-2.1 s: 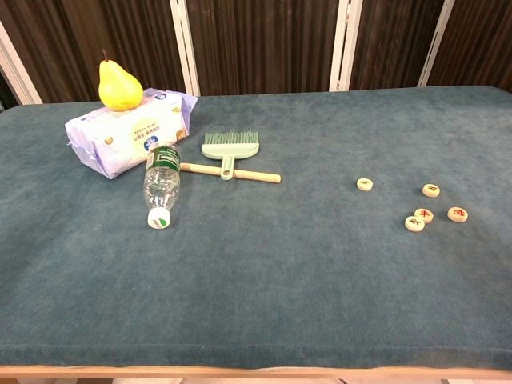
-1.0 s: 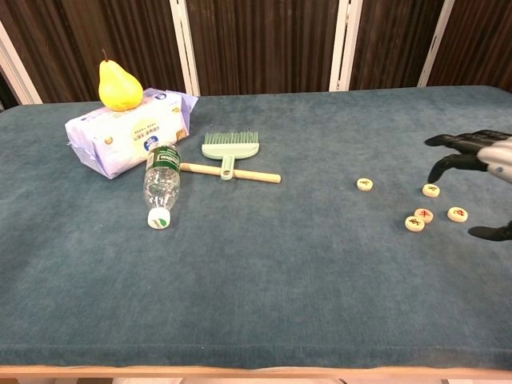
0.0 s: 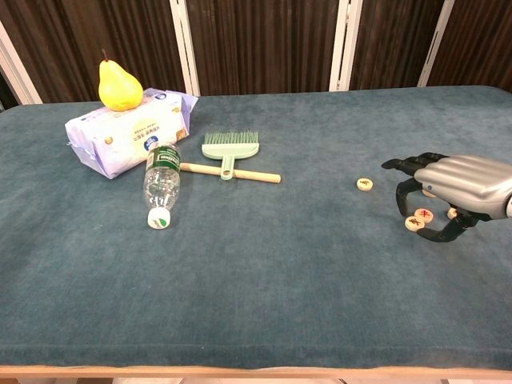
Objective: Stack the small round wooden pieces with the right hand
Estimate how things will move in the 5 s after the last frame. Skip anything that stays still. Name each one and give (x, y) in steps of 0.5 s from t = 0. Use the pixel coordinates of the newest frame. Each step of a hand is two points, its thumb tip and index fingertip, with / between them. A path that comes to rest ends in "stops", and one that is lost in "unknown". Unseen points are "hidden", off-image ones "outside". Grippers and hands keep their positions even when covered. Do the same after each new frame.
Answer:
round wooden piece with black character: (414, 223) (416, 220) (422, 208) (429, 209) stops
round wooden piece with red character: (458, 214) (458, 214) (458, 214) (458, 214) (458, 214) (458, 214) (458, 214) (457, 213) (454, 211) (438, 202) (428, 205)
right robot hand: (418, 232)/(405, 214) (418, 231)/(407, 216) (423, 218)/(414, 203) (430, 219)/(419, 203) (431, 221)/(412, 199) (453, 218)/(432, 194) (473, 222)/(456, 201) (464, 223)/(452, 205) (459, 219)/(450, 202) (444, 210)/(434, 194) (434, 213)/(424, 196)

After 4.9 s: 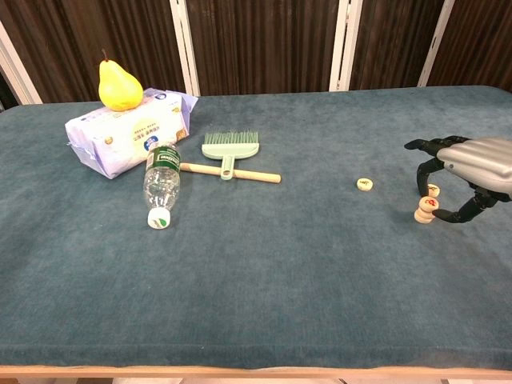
round wooden piece with black character: (431, 190) (431, 190) (431, 190) (431, 190) (432, 190) (434, 190) (430, 187) (431, 194) (434, 196) (432, 199) (430, 202)
right robot hand: (434, 212)/(425, 196) (432, 215)/(421, 198) (450, 202)/(431, 178) (440, 192)/(426, 173) (436, 199)/(427, 183) (436, 199)/(429, 183) (434, 196)/(424, 179) (436, 203)/(425, 187) (439, 206)/(428, 189) (436, 208)/(426, 192) (432, 204)/(418, 187)

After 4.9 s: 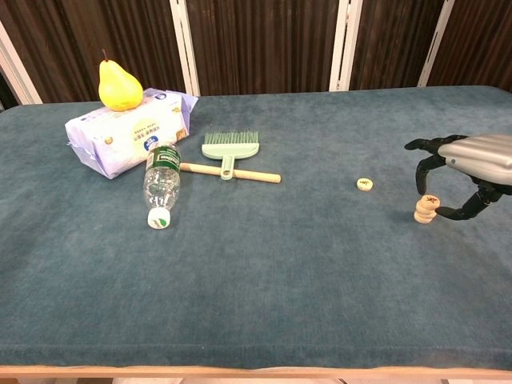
round wooden piece with black character: (365, 184) (365, 184) (365, 184) (365, 184) (365, 185) (365, 186) (374, 180) (405, 173) (436, 186) (435, 194) (432, 196)
right robot hand: (437, 210)/(422, 193) (414, 179)/(401, 161) (384, 172)/(373, 156) (371, 184)/(362, 169) (370, 191)/(363, 177) (369, 193)/(365, 179) (378, 188)/(373, 173) (410, 180)/(402, 165) (442, 194)/(432, 178) (441, 202)/(430, 186) (441, 204)/(423, 184)

